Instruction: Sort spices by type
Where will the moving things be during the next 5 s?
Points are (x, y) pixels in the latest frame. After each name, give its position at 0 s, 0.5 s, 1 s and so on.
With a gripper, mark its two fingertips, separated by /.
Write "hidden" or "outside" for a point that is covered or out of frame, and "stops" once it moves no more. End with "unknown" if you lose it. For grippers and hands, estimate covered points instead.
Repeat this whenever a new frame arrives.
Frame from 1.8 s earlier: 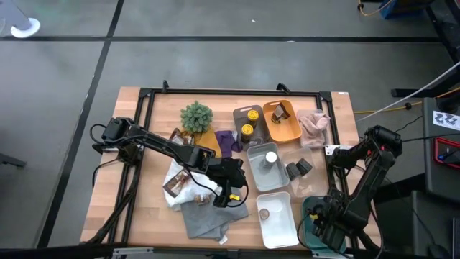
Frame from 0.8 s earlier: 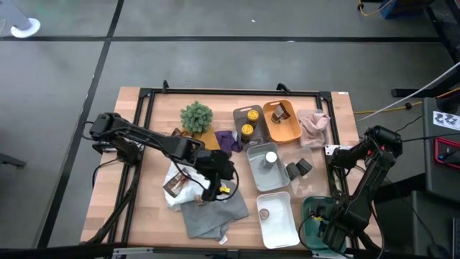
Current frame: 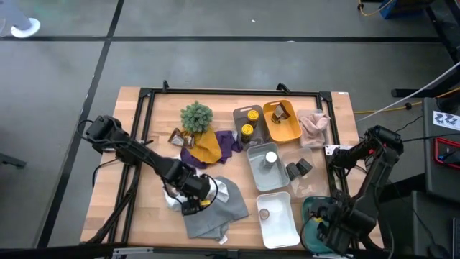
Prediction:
small clear spice jar: hidden hidden hidden hidden hidden hidden (211, 199) (221, 198) (237, 195) stops
robot's left gripper: (197, 192)/(196, 205) (198, 193)/(198, 206) (201, 192)/(202, 206) (200, 193)/(202, 206) (199, 194)/(201, 207) (200, 195)/(201, 205) (201, 195)/(201, 204) (220, 198)/(219, 206) (235, 193)/(233, 202) (240, 189)/(238, 198) (239, 189)/(237, 199)
robot's right gripper: (322, 224)/(329, 209) (313, 224)/(319, 208) (295, 226)/(300, 209) (288, 234)/(290, 214) (287, 232)/(289, 213) (287, 232)/(289, 213) (277, 221)/(282, 202) (258, 210)/(260, 190) (248, 206)/(247, 186) (240, 202)/(239, 183) (239, 202)/(238, 186)

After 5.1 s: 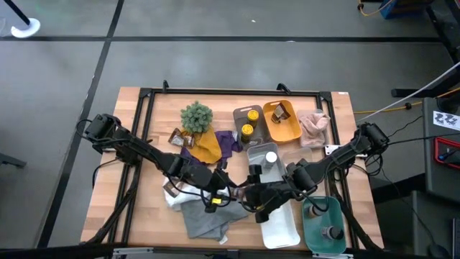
small clear spice jar: (239, 194) (239, 194) (239, 194) (239, 194) (239, 194) (241, 195) (241, 196) (243, 196) (252, 202) (269, 214) hidden
robot's right gripper: (239, 202)/(238, 188) (240, 202)/(239, 190) (240, 201)/(239, 190) (241, 203)/(240, 192) (241, 204)/(240, 193) (243, 204)/(241, 194) (243, 204)/(241, 194) (243, 205)/(241, 194) (258, 210)/(257, 200) (278, 217)/(278, 207) (279, 218)/(280, 209)

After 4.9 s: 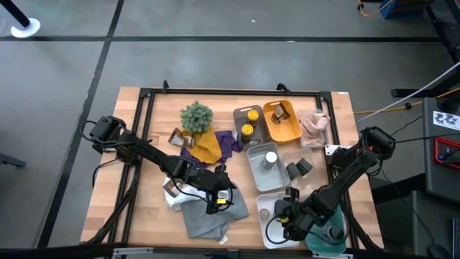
brown spice packet: (176, 183) (176, 183) hidden hidden hidden hidden hidden hidden hidden hidden (206, 183)
robot's left gripper: (236, 189)/(234, 203) (236, 189)/(234, 203) (227, 185)/(226, 199) (184, 178)/(186, 191) (179, 173)/(185, 185) (179, 175)/(186, 185) (179, 176)/(186, 185) (180, 178)/(184, 184) (182, 181)/(182, 181) (185, 181)/(185, 181) (207, 183)/(207, 183)
robot's right gripper: (278, 220)/(279, 211) (279, 218)/(280, 207) (279, 221)/(280, 207) (279, 221)/(280, 207) (277, 221)/(278, 207) (277, 221)/(278, 207) (276, 224)/(277, 209) (273, 225)/(273, 210) (271, 224)/(270, 208) (270, 223)/(270, 207) (265, 214)/(265, 199)

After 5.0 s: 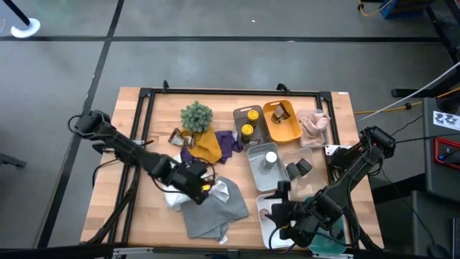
brown spice packet: (206, 183) (231, 177) (243, 155) (253, 132) (264, 119) (274, 120) (282, 121) (279, 129) stops
robot's left gripper: (207, 183)/(207, 183) (230, 177)/(230, 177) (243, 162)/(243, 162) (247, 133)/(247, 133) (271, 116)/(271, 116) (283, 119)/(283, 119) (283, 120)/(283, 120) (282, 118)/(284, 122) (270, 113)/(272, 117) (216, 120)/(217, 125) (181, 138)/(182, 143)
robot's right gripper: (265, 214)/(265, 199) (261, 202)/(263, 187) (260, 184)/(264, 172) (259, 167)/(264, 156) (273, 151)/(281, 137) (280, 148)/(288, 133) (280, 150)/(287, 135) (280, 152)/(286, 137) (279, 159)/(284, 143) (276, 163)/(281, 147) (273, 167)/(277, 152)

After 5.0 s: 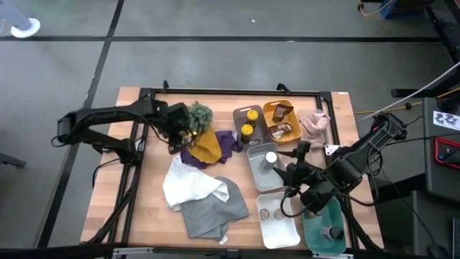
brown spice packet: (181, 139) (181, 139) (181, 139) (181, 139) hidden hidden hidden (190, 140) (198, 132) (234, 122) (267, 117)
robot's left gripper: (181, 138)/(182, 143) (167, 141)/(170, 147) (170, 134)/(174, 141) (178, 130)/(184, 135) (177, 135)/(183, 139) (179, 139)/(179, 140) (180, 137)/(180, 137) (186, 143)/(186, 143) (204, 130)/(204, 130) (235, 116)/(235, 116) (275, 111)/(275, 111)
robot's right gripper: (273, 167)/(277, 152) (272, 168)/(276, 153) (272, 168)/(276, 153) (272, 169)/(276, 154) (272, 169)/(276, 154) (272, 169)/(276, 154) (273, 171)/(276, 155) (284, 163)/(287, 147) (290, 167)/(291, 151) (292, 172)/(291, 158) (292, 177)/(288, 164)

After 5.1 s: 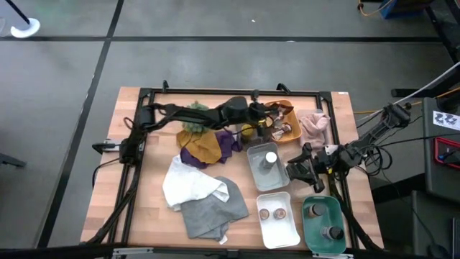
robot's left gripper: (278, 110)/(278, 110) (279, 112)/(279, 113) (280, 109)/(280, 115) (271, 105)/(271, 112) (228, 124)/(227, 130) (190, 127)/(191, 133) (185, 125)/(187, 131) (178, 120)/(180, 125) (179, 124)/(181, 129) stops
robot's right gripper: (291, 176)/(288, 163) (287, 168)/(282, 156) (286, 164)/(281, 151) (284, 162)/(281, 150) (287, 159)/(285, 146) (287, 151)/(287, 139) (287, 151)/(287, 139) (287, 151)/(288, 139) stops

